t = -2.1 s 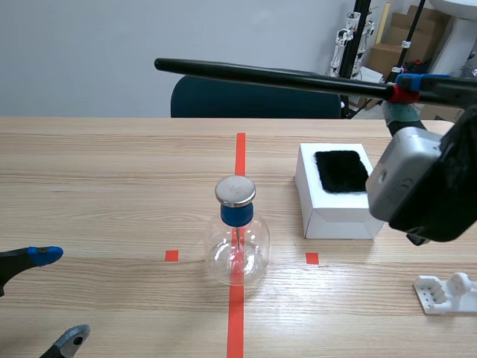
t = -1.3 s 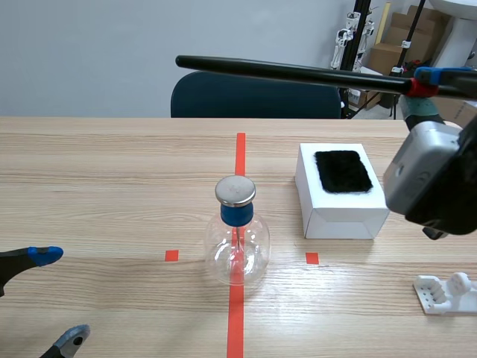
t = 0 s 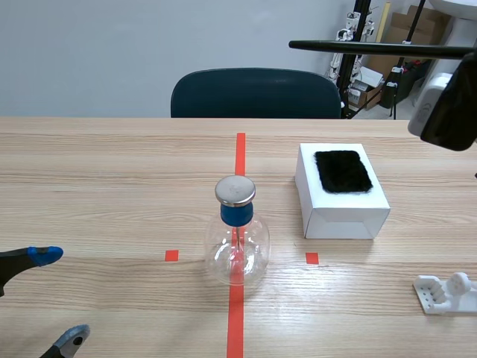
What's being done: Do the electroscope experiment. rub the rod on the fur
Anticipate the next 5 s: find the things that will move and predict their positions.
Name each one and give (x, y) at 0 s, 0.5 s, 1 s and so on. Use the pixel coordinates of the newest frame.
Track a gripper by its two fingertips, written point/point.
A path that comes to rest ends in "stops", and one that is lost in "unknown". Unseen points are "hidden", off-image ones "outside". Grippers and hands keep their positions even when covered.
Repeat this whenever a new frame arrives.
black rod with red end: (394, 49) (396, 49) (398, 49) (387, 70) (393, 91) (409, 106) (395, 124) (391, 130) (399, 135) (405, 133) (408, 135)
robot's right gripper: outside outside outside outside (446, 62)/(443, 54) outside (453, 95)/(448, 89) (456, 97)/(452, 90) (461, 108)/(457, 101) (473, 101)/(470, 94) (474, 107)/(470, 100)

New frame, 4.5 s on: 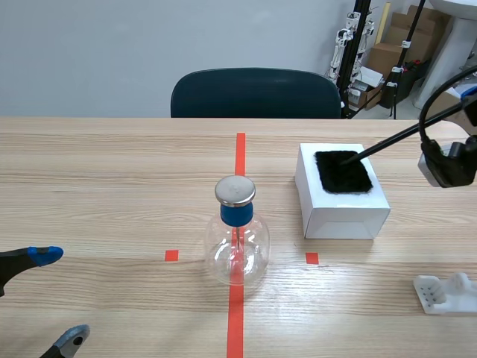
black rod with red end: (405, 133) (408, 135) (410, 135) (401, 139) (407, 139) (406, 139) (403, 138) (399, 138) (408, 136) (420, 133) (399, 135)
robot's right gripper: (473, 101)/(470, 94) (474, 107)/(470, 100) (463, 110)/(459, 102) (451, 118)/(447, 111) (460, 116)/(456, 109) (461, 119)/(457, 112) (464, 118)/(460, 111) (472, 114)/(468, 107) outside outside (473, 109)/(469, 101)

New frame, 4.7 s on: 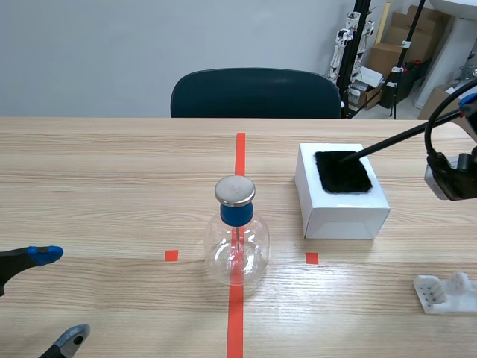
black rod with red end: (405, 136) (396, 135) (391, 134) (389, 100) (376, 40) (319, 103) (275, 131) (231, 160) (199, 179) (186, 184) (201, 178)
robot's right gripper: (469, 113)/(465, 106) outside (469, 104)/(465, 97) outside outside (431, 156)/(439, 141) (357, 201)/(364, 187) (361, 189)/(372, 174) (345, 210)/(354, 195) (345, 212)/(355, 196) (354, 210)/(364, 195)

